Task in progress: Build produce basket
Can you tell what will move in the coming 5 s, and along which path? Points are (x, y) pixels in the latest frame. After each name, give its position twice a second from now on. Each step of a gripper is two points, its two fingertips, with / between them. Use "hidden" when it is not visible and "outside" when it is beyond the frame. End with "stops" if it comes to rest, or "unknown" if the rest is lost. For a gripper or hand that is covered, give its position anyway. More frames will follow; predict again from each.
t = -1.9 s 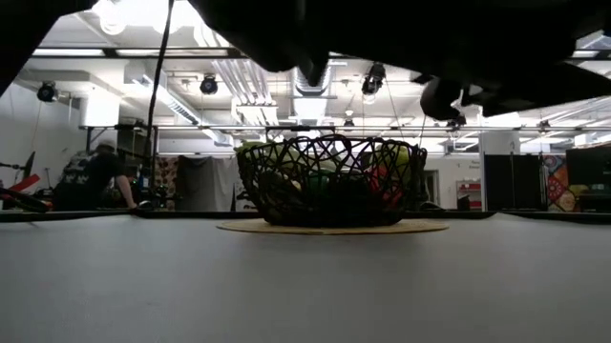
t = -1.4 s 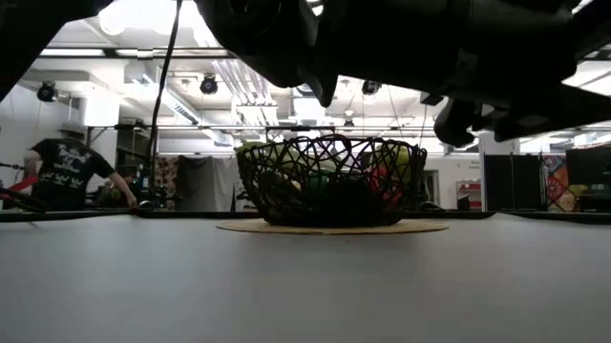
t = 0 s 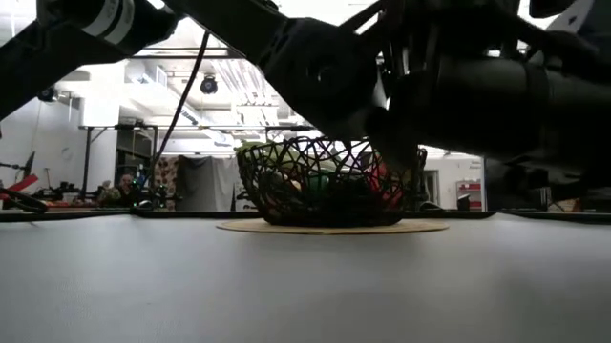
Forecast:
orange-yellow round fruit: hidden hidden hidden hidden hidden (407, 57) (309, 128) (287, 167) (295, 165) (302, 165) (310, 170)
robot's left gripper: outside outside outside outside (591, 97)/outside (390, 35)/(399, 40) (292, 122)/(299, 130) (286, 147)/(292, 154) (289, 146)/(296, 154) (277, 71)/(280, 70) outside
robot's right gripper: outside outside outside outside outside outside outside outside outside outside (489, 11)/(469, 33)

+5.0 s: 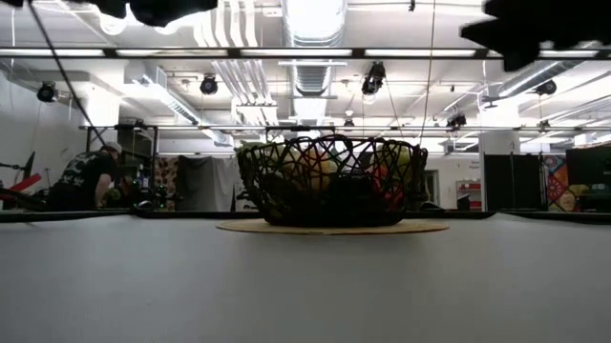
robot's left gripper: outside (174, 34)/(167, 30) (145, 46)/(141, 42) (146, 46)/(143, 43) stops
robot's right gripper: (489, 11)/(469, 33) (401, 29)/(396, 35) (437, 45)/(431, 51) (468, 35)/(459, 42) (477, 49)/(464, 66) (491, 96)/(473, 101) (483, 104)/(468, 108) stops

